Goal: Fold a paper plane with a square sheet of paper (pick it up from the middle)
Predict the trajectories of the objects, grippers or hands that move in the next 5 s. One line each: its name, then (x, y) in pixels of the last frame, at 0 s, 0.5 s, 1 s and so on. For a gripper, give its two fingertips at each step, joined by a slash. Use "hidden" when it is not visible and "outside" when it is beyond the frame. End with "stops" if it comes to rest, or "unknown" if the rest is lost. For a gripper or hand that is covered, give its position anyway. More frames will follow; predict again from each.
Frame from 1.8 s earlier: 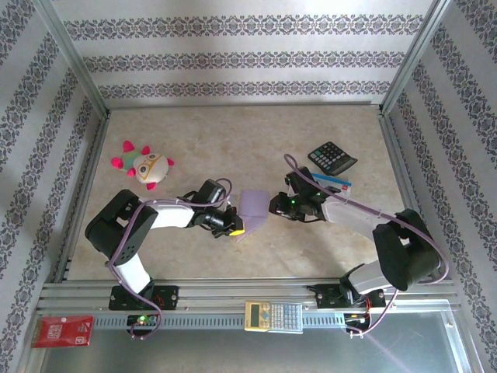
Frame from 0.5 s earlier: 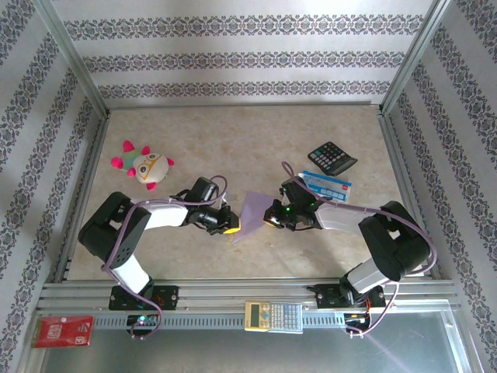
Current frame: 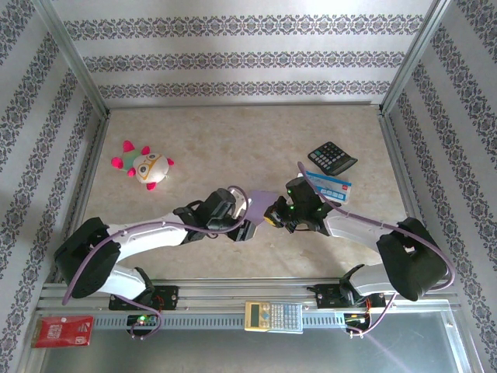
purple sheet of paper: (259, 211) (261, 211) (262, 210) (264, 211) (269, 215) (273, 220) (275, 223) (274, 223) (272, 222) (269, 221) (266, 219)
robot's left gripper: (244, 223)/(254, 229) (242, 225)/(253, 235) (246, 223)/(253, 230) (249, 224)/(253, 227) (252, 226)/(253, 226) (258, 230)/(258, 230) (264, 233)/(264, 234) (262, 234)/(262, 235) (259, 234)/(260, 234) stops
robot's right gripper: (265, 217)/(265, 217) (265, 217)/(265, 218) (265, 217)/(265, 217) (264, 217)/(264, 217) (268, 215)/(270, 218) (279, 206)/(284, 211) (288, 209)/(296, 213) (291, 214)/(301, 221) (290, 214)/(293, 217) (288, 211)/(288, 211) (278, 203)/(282, 206)

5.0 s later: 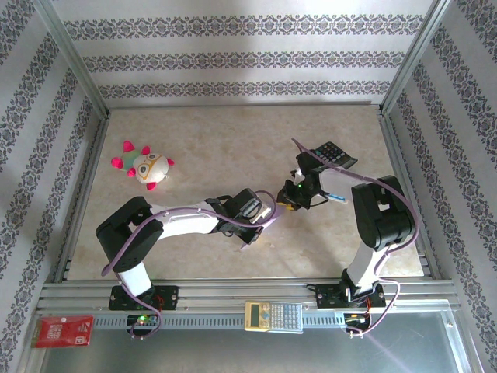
robot's right gripper: (279, 204)/(282, 206) (280, 205)/(287, 207) (291, 203)/(300, 205) (288, 214)/(297, 215) (277, 220)/(282, 221) (269, 220)/(272, 221) (266, 222)/(268, 222) stops

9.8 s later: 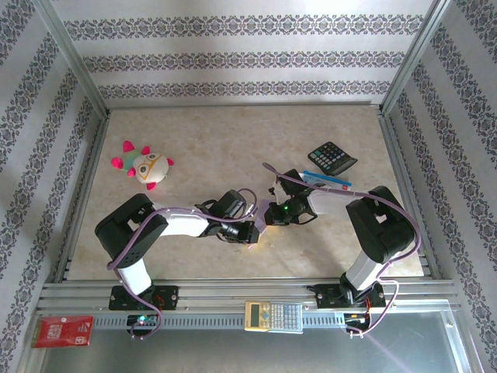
robot's left gripper: (257, 241)/(259, 241) (254, 248)/(255, 248) (251, 255)/(252, 255) (255, 245)/(256, 245) stops
robot's right gripper: (267, 223)/(268, 223) (266, 223)/(267, 224) (266, 224)/(267, 224) (266, 224)/(267, 224) (265, 223)/(267, 223) (263, 215)/(265, 215) (257, 229)/(259, 230) (253, 233)/(255, 233) (256, 227)/(258, 228) (262, 219)/(264, 220) (267, 210)/(269, 211)

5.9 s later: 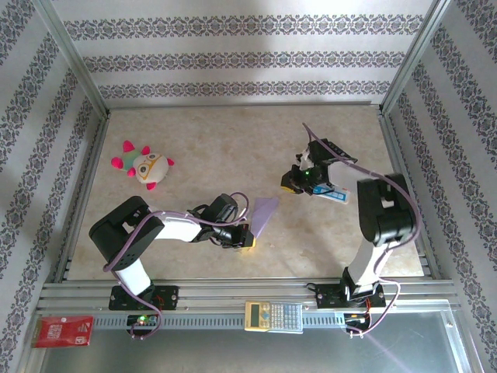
purple sheet of paper: (261, 217) (260, 217) (259, 218) (260, 218) (263, 218) (267, 216) (255, 207) (254, 209) (257, 211) (240, 208) (229, 207)
robot's left gripper: (254, 245)/(254, 245) (250, 231)/(257, 229) (226, 222)/(234, 218) (216, 225)/(224, 221) (215, 225)/(224, 221) (216, 225)/(224, 221) (211, 219)/(220, 215) (220, 223)/(230, 218) (234, 222)/(244, 217) (214, 217)/(223, 210) (207, 223)/(215, 216)
robot's right gripper: (281, 186)/(282, 188) (272, 214)/(277, 215) (251, 220)/(269, 220) (250, 217)/(271, 214) (260, 217)/(274, 215) (272, 216)/(273, 216) (257, 201)/(257, 201) (262, 214)/(263, 214) (269, 215)/(269, 215) (241, 204)/(241, 204) (236, 206)/(236, 206)

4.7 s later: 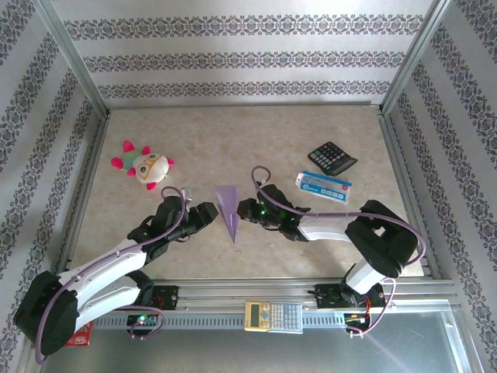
purple sheet of paper: (229, 207) (228, 207) (228, 206) (232, 206) (236, 206) stops
robot's left gripper: (208, 216)/(217, 210) (210, 224)/(218, 218) (215, 221)/(222, 216) (224, 212)/(225, 210) (226, 207)/(226, 207) (225, 207)/(226, 207) (225, 213)/(226, 213) (222, 213)/(228, 209) (229, 200)/(239, 199) (236, 203)/(246, 203) (237, 200)/(246, 201)
robot's right gripper: (238, 208)/(238, 208) (236, 207)/(237, 207) (236, 206)/(236, 207) (236, 206)/(236, 207) (242, 209)/(243, 209) (250, 211)/(250, 211) (252, 211)/(252, 211) (251, 211)/(254, 212) (253, 211)/(258, 213) (266, 208)/(271, 211) (274, 210)/(278, 213)

